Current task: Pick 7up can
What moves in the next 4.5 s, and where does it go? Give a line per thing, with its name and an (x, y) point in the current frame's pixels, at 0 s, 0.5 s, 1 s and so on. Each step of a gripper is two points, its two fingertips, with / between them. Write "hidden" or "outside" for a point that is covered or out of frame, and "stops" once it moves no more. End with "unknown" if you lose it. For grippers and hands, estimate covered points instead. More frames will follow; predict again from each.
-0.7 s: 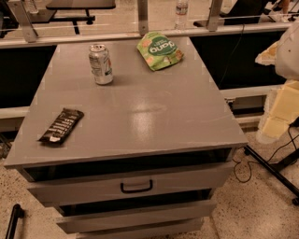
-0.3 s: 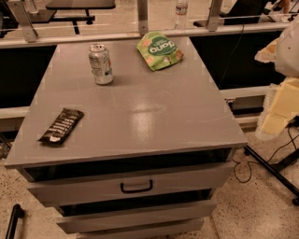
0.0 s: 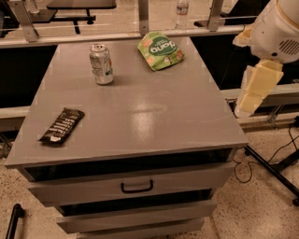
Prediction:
silver 7up can: (101, 64) (101, 64) (101, 64) (101, 64) (101, 64) (101, 64) (101, 64) (99, 66) (103, 59) (109, 51)
robot gripper: (242, 115)/(234, 42) (197, 78)/(192, 15) (155, 57)/(156, 2) (125, 57)/(129, 9) (107, 61)/(114, 20) (102, 64)/(111, 26) (95, 65)/(102, 36) (92, 66)/(97, 43) (96, 58)/(101, 37) (102, 50)/(107, 29)

